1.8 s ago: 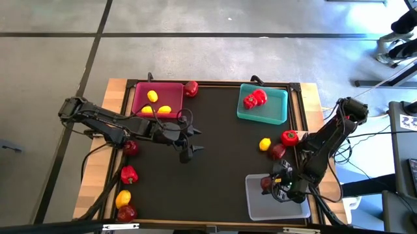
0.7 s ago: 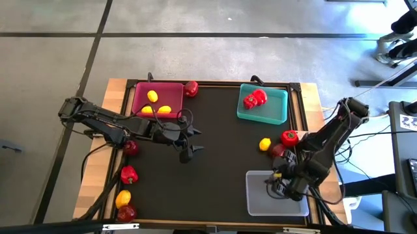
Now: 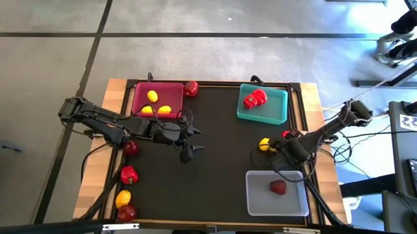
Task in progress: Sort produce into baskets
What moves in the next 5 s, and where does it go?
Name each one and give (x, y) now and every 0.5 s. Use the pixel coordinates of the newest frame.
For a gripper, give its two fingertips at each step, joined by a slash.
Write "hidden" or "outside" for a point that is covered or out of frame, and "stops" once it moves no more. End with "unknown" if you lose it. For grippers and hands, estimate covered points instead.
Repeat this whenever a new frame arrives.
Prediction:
right gripper: (276, 144)/(269, 159) (276, 144)/(269, 159) (277, 144)/(270, 159) (277, 143)/(270, 159) (277, 143)/(269, 159) (278, 144)/(269, 159) (279, 145)/(270, 158) (279, 145)/(271, 157) (279, 145)/(272, 157) (276, 150)/(269, 162) (266, 170)/(261, 183)

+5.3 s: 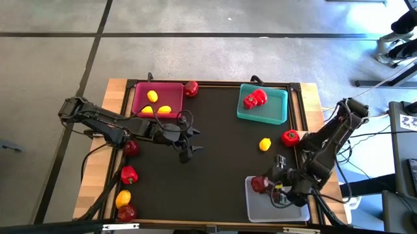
right gripper: (262, 177)/(259, 191) (261, 179)/(259, 194) (262, 177)/(258, 193) (266, 173)/(261, 190) (274, 159)/(266, 172) (272, 146)/(265, 158) (267, 138)/(261, 151) (266, 138)/(261, 150) (267, 139)/(263, 150) (256, 138)/(253, 149) (240, 137)/(237, 149)

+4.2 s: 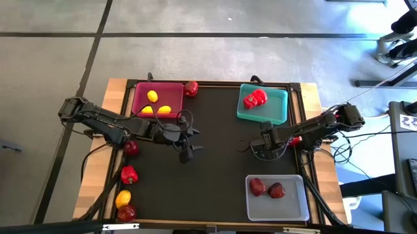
yellow lemon: hidden hidden hidden (216, 142) (214, 143) (211, 144) (201, 137) (180, 116) hidden hidden hidden
left gripper: (201, 133)/(203, 148) (204, 133)/(204, 149) (208, 134)/(205, 151) (211, 135)/(206, 153) (211, 137)/(207, 152) (211, 139)/(208, 151) (202, 132)/(200, 143) (179, 112)/(182, 120) (168, 102)/(174, 109) (167, 99)/(173, 105) (168, 97)/(173, 105)
right gripper: (267, 139)/(263, 150) (250, 138)/(247, 149) (233, 137)/(230, 149) (219, 136)/(217, 149) (218, 136)/(217, 151) (217, 137)/(216, 153) (227, 138)/(224, 154) (231, 140)/(227, 154) (227, 141)/(223, 155) (223, 142)/(219, 156) (219, 144)/(215, 159)

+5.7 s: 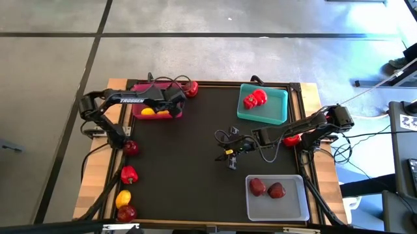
left gripper: (167, 95)/(175, 107) (164, 98)/(171, 112) (149, 115)/(153, 130) (138, 129)/(142, 144) (134, 137)/(139, 152) (133, 140)/(138, 156) (133, 140)/(138, 156) (132, 140)/(137, 156) (131, 140)/(135, 156) (130, 141)/(133, 156) (130, 141)/(132, 156)

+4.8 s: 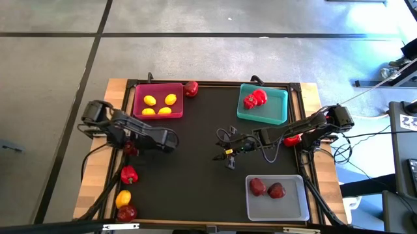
dark red apple: (130, 148) (130, 148) (145, 148) (164, 147) (194, 143) (207, 144) (209, 144) (210, 145) (210, 145) (210, 145) (214, 142)
left gripper: (130, 141)/(132, 156) (130, 142)/(132, 155) (145, 141)/(145, 155) (165, 140)/(163, 153) (196, 137)/(193, 149) (208, 138)/(205, 150) (209, 138)/(207, 151) (210, 138)/(208, 151) (210, 138)/(208, 151) (210, 137)/(208, 152) (208, 131)/(206, 153)
right gripper: (216, 144)/(212, 159) (216, 144)/(212, 159) (226, 141)/(223, 157) (234, 139)/(232, 155) (232, 141)/(231, 157) (223, 140)/(221, 157) (216, 137)/(214, 155) (212, 136)/(210, 154) (212, 136)/(210, 152) (212, 136)/(210, 152) (216, 135)/(214, 150)

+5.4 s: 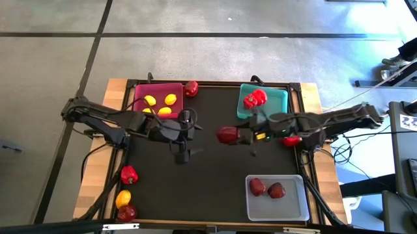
dark red apple: (227, 135) (233, 134) (228, 138) (229, 142) (233, 150) (246, 165) (255, 176) (256, 183) (258, 190) (260, 196) (262, 201)
left gripper: (203, 129)/(203, 150) (218, 126)/(212, 151) (220, 128)/(213, 151) (223, 134)/(218, 154) (231, 142)/(226, 159) (245, 157)/(240, 172) (254, 170)/(248, 183) (257, 177)/(251, 189) (260, 185)/(253, 196) (255, 178)/(247, 191) (249, 171)/(240, 187)
right gripper: (231, 128)/(229, 144) (236, 127)/(233, 144) (231, 129)/(229, 148) (238, 130)/(236, 148) (256, 129)/(256, 146) (264, 126)/(264, 143) (263, 125)/(261, 141) (260, 126)/(257, 140) (256, 126)/(252, 140) (259, 124)/(253, 138) (261, 122)/(255, 135)

